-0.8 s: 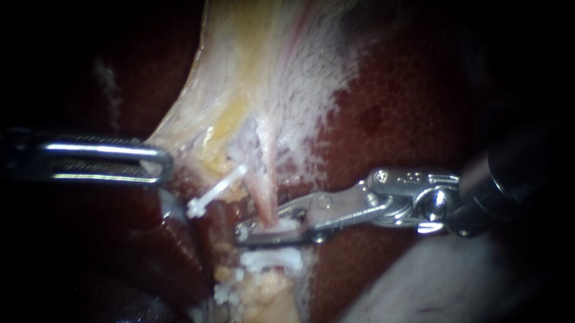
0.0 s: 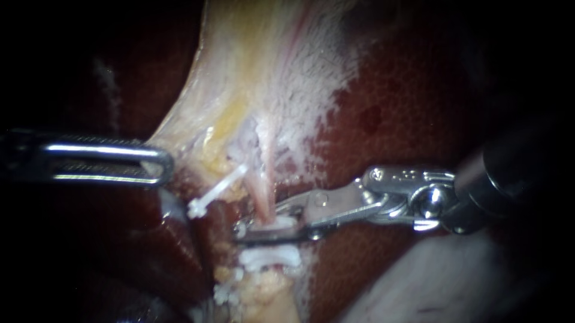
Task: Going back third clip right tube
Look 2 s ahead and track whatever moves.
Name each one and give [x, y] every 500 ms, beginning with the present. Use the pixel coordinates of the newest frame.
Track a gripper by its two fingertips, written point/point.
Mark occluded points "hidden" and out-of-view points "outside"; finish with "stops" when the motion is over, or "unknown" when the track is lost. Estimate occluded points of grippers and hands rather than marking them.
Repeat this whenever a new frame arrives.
white surgical clip: [267, 227] [269, 221] [268, 221] [270, 217] [271, 214]
right gripper: [237, 226]/[236, 238] [247, 209]/[248, 261] [304, 169]/[303, 232] [327, 158]/[327, 223] [346, 150]/[347, 215]

